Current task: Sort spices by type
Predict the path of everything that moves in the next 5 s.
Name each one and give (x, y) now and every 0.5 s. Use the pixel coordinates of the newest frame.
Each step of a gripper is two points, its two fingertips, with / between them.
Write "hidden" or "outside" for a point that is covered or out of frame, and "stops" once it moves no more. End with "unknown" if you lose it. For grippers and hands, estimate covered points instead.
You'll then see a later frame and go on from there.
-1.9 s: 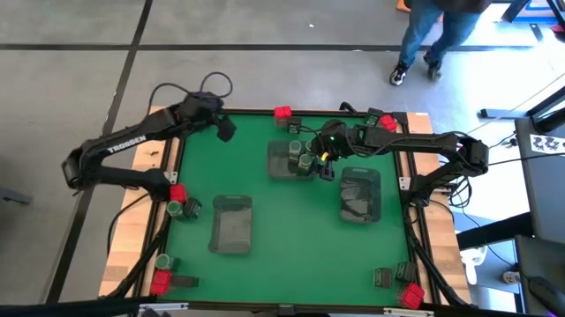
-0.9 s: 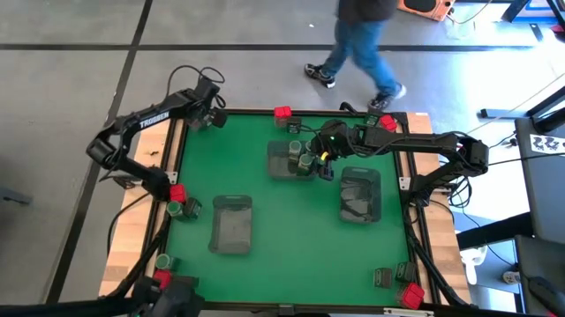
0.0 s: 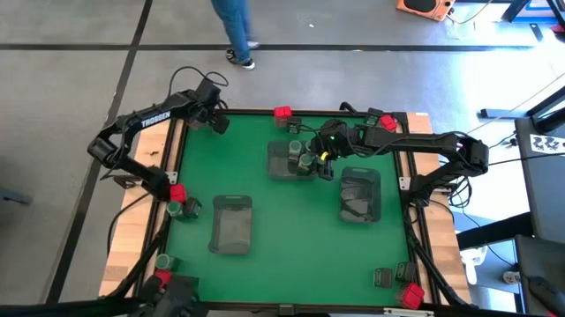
green-lidded spice jar: (198, 123) (239, 135) (266, 149) (280, 161) (285, 164) (289, 166) stops
robot's left gripper: (208, 113)/(217, 119) (237, 123)/(242, 132) (269, 140)/(272, 151) (281, 154)/(283, 165) (286, 157)/(288, 168) (286, 155)/(289, 168) (264, 154)/(267, 168) (228, 173)/(232, 187) (195, 187)/(208, 195) (185, 195)/(199, 202) (189, 201)/(203, 207)

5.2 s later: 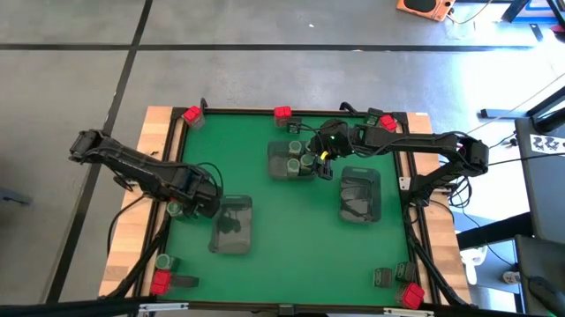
black-lidded spice jar: (192, 208) (192, 208) (192, 208) hidden hidden hidden hidden hidden hidden hidden (229, 208)
robot's left gripper: (189, 201)/(202, 209) (194, 203)/(202, 208) (196, 200)/(202, 205) (197, 199)/(202, 205) (202, 188)/(206, 194) (231, 191)/(232, 200) (230, 198)/(231, 206) (228, 199)/(229, 208) (230, 197)/(231, 211) (228, 194)/(229, 208) (221, 204)/(223, 219)

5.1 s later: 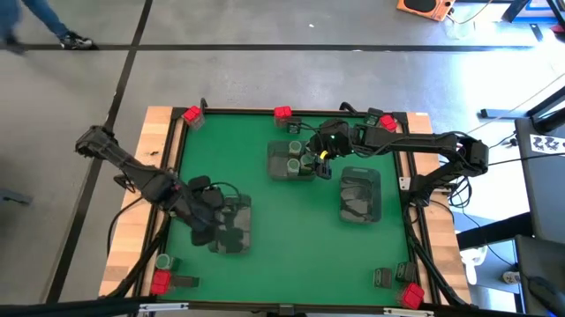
dark spice jar with black lid: (185, 282) (185, 282) hidden hidden hidden hidden hidden hidden (186, 279) (191, 274) (197, 269)
robot's left gripper: (220, 208)/(221, 223) (213, 235)/(214, 250) (214, 269)/(214, 282) (209, 273)/(210, 285) (210, 263)/(212, 278) (200, 269)/(201, 287) (192, 270)/(193, 289) (189, 272)/(189, 291) (185, 275)/(184, 293) (189, 275)/(189, 284) (192, 269)/(193, 277)

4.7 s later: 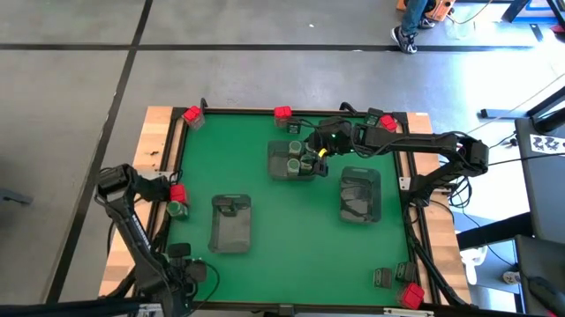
dark spice jar with black lid: (193, 272) (199, 268) (197, 256) (205, 237) (220, 215) (223, 211) (223, 211) (221, 212) (221, 213) stops
robot's left gripper: (191, 273)/(191, 280) (194, 268)/(194, 277) (192, 261)/(193, 269) (203, 233)/(204, 241) (214, 202)/(215, 210) (222, 213)/(223, 221) (224, 212)/(224, 219) (220, 211)/(221, 220) (221, 211)/(222, 224) (218, 207)/(219, 221) (216, 203)/(217, 217)

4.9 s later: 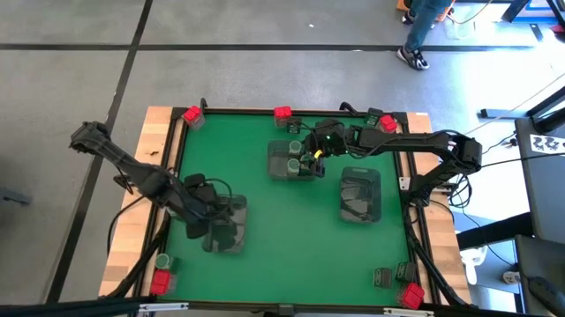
robot's left gripper: (215, 204)/(216, 218) (211, 214)/(212, 228) (191, 235)/(195, 248) (187, 244)/(191, 257) (180, 231)/(185, 245) (166, 236)/(173, 249) (163, 228)/(172, 240) (167, 215)/(177, 226) (171, 202)/(180, 213) (167, 198)/(176, 209) (172, 195)/(181, 206)

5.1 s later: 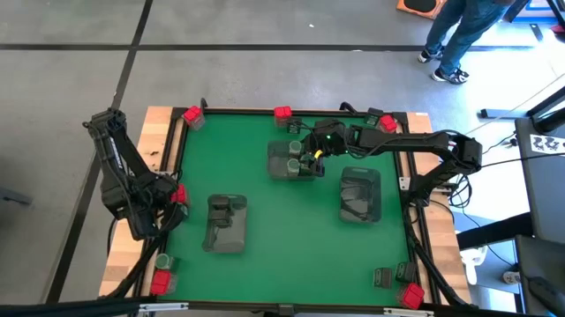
robot's left gripper: (174, 195)/(182, 206) (171, 192)/(182, 207) (169, 197)/(179, 213) (165, 198)/(175, 215) (168, 201)/(177, 218) (172, 208)/(177, 217) (173, 211)/(178, 219) (174, 213)/(177, 217) (172, 210)/(178, 219) (170, 205)/(179, 218) (179, 203)/(189, 215)

